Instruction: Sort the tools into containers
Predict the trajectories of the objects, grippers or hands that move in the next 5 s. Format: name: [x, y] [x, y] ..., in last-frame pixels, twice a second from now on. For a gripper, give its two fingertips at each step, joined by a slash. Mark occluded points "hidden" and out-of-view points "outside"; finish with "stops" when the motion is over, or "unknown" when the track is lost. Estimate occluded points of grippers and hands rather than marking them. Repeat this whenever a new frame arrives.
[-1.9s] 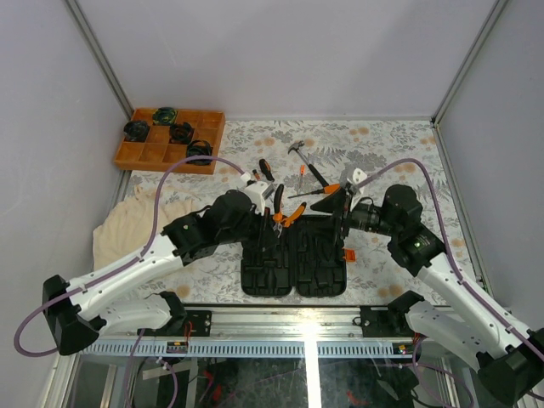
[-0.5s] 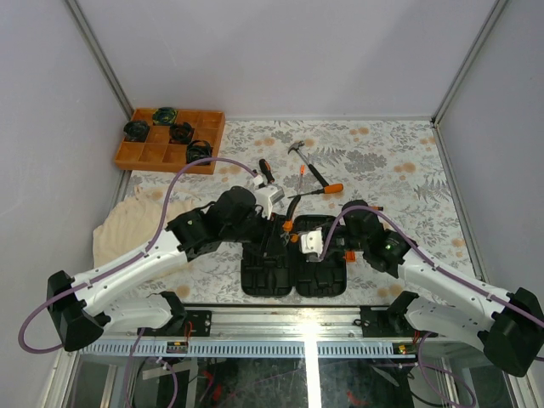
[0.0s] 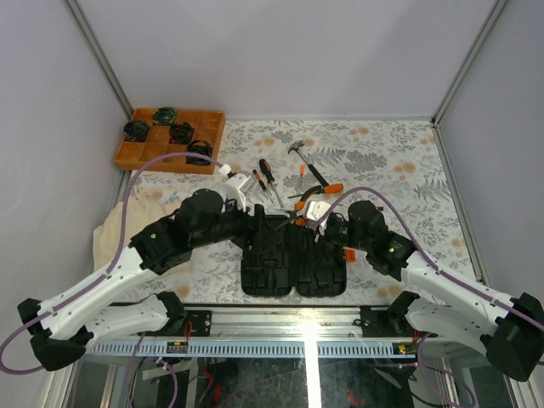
orange-handled pliers: [303, 210] [304, 200] [298, 200] [294, 203] [290, 206] [285, 211] [280, 219] [278, 225] stops
robot's left gripper: [265, 227]/[282, 236] [254, 207]/[273, 211] [266, 197]/[286, 199] [270, 192]/[289, 193] [280, 192]/[284, 192] [282, 195]/[282, 195] [274, 200]/[275, 200] [276, 208]/[277, 208] [278, 211]/[279, 211] [279, 211]/[280, 211] [277, 209]/[286, 209]
robot's right gripper: [302, 227]/[302, 225] [297, 218]/[299, 217] [285, 217]/[286, 217] [277, 223]/[278, 223] [272, 225]/[273, 225] [274, 224]/[285, 221] [288, 225]/[310, 216] [272, 224]/[293, 214] [268, 226]/[282, 218] stops

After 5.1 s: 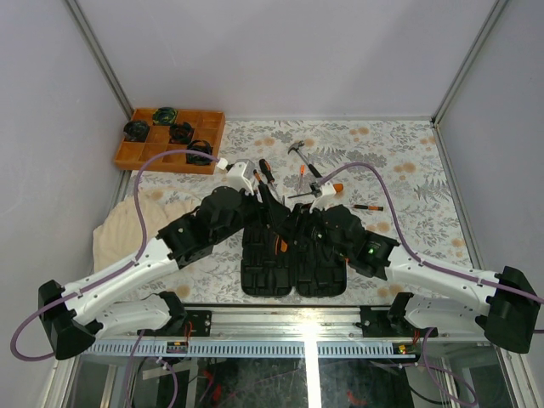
orange-handled pliers: [281, 226] [286, 221] [291, 215] [292, 213] [289, 211] [297, 213] [313, 223] [316, 230] [298, 222] [289, 220] [289, 222]
robot's left gripper: [273, 208]/[289, 209] [266, 220]/[282, 224] [281, 238]/[285, 239] [283, 236]/[285, 238] [282, 234]/[284, 235] [279, 233]/[286, 236] [253, 230]/[269, 231] [260, 237]/[276, 239] [278, 242]/[293, 248] [286, 248]/[289, 249] [284, 248]/[287, 249]
robot's right gripper: [273, 225]/[282, 223] [287, 221]/[296, 221] [285, 210]/[294, 212] [283, 209]/[296, 211] [281, 209]/[293, 211] [285, 209]/[295, 211] [306, 225]/[318, 225] [307, 229]/[318, 229] [284, 221]/[292, 223] [281, 218]/[289, 221] [290, 214]/[302, 218]

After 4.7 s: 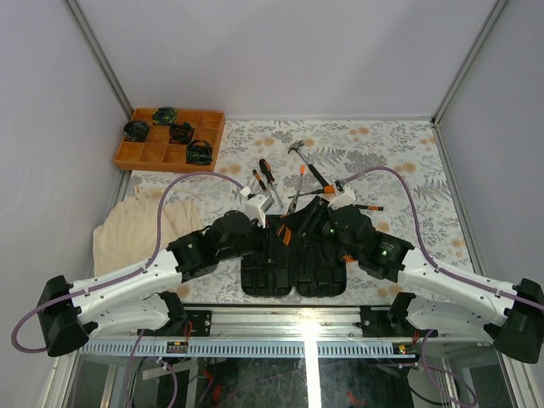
orange-handled pliers: [288, 221] [286, 224] [285, 226] [287, 230] [296, 234] [304, 239] [306, 242] [307, 245] [310, 247] [311, 243] [312, 239]
robot's left gripper: [286, 247]/[289, 248] [283, 249]/[286, 251] [280, 254]/[283, 255] [281, 257]/[284, 258] [287, 265]/[290, 267] [295, 265]/[298, 267] [296, 268]/[298, 270] [296, 270]/[299, 272] [286, 252]/[299, 263] [253, 228]/[270, 231] [240, 242]/[258, 242]
robot's right gripper: [283, 218]/[291, 221] [309, 214]/[324, 215] [319, 225]/[338, 211] [307, 244]/[313, 218] [307, 243]/[302, 220] [307, 254]/[297, 233] [306, 254]/[296, 236] [307, 248]/[300, 237] [308, 251]/[302, 239] [304, 247]/[307, 233] [307, 249]/[317, 241]

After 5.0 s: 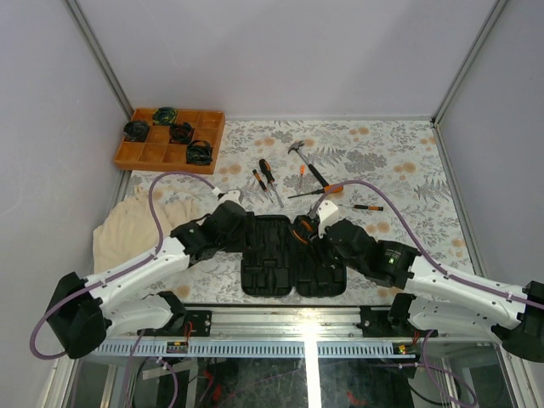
orange-handled pliers: [312, 239] [315, 244] [318, 246] [321, 247] [324, 247] [328, 248] [329, 249] stops
robot's left gripper: [240, 242]/[259, 241] [238, 245]/[252, 244] [245, 242]/[248, 241] [246, 244]/[249, 243] [245, 246]/[248, 245] [240, 250]/[251, 245] stops
robot's right gripper: [307, 248]/[316, 240] [309, 255]/[320, 249] [310, 255]/[320, 249] [324, 247]/[336, 244] [322, 241]/[334, 240] [323, 250]/[334, 248] [325, 253]/[336, 252] [325, 252]/[337, 251] [323, 247]/[338, 246] [327, 246]/[334, 245] [327, 245]/[333, 244]

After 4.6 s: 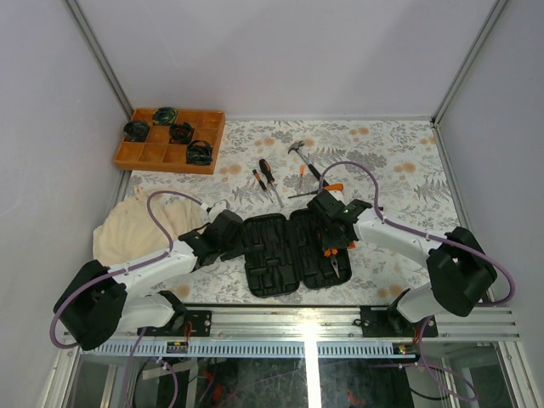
orange-handled pliers: [331, 252] [331, 252] [331, 252] [331, 252] [331, 252] [331, 252] [331, 252] [331, 253] [333, 255] [337, 256] [341, 257]
robot's left gripper: [240, 250]/[253, 245] [240, 250]/[253, 245] [241, 251]/[253, 246] [241, 250]/[253, 246] [241, 250]/[253, 246] [242, 250]/[253, 246] [244, 249]/[250, 248] [245, 249]/[250, 248] [246, 249]/[251, 248] [253, 252]/[259, 251] [251, 245]/[267, 242]
robot's right gripper: [327, 247]/[334, 246] [327, 245]/[333, 244] [326, 247]/[332, 247] [327, 247]/[334, 246] [319, 240]/[324, 239] [318, 240]/[321, 239] [319, 241]/[320, 241] [319, 243]/[321, 243] [317, 226]/[327, 224] [332, 231]/[353, 230] [331, 226]/[355, 225]

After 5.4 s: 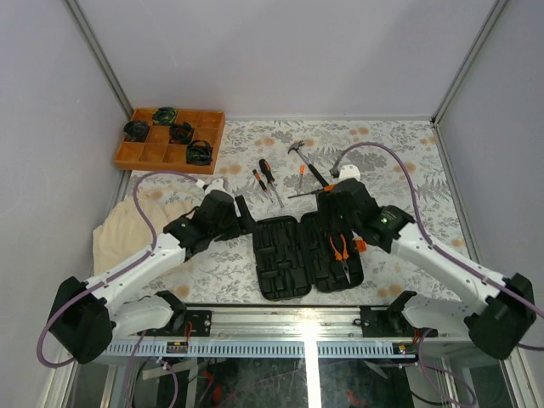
claw hammer: [309, 164] [309, 164] [309, 164] [309, 164] [309, 164] [309, 164] [309, 164] [309, 164] [309, 164] [312, 160] [315, 155]
robot's left gripper: [234, 229]/[255, 223] [225, 219]/[250, 214] [216, 220]/[245, 217] [214, 220]/[243, 218] stops
robot's right gripper: [321, 217]/[345, 212] [328, 202]/[352, 205] [333, 186]/[354, 196] [329, 180]/[344, 191] [328, 180]/[340, 192] [331, 178]/[344, 189] [312, 164]/[329, 165] [301, 154]/[311, 150] [302, 161]/[309, 158] [307, 160]/[307, 159] [310, 150]/[311, 150]

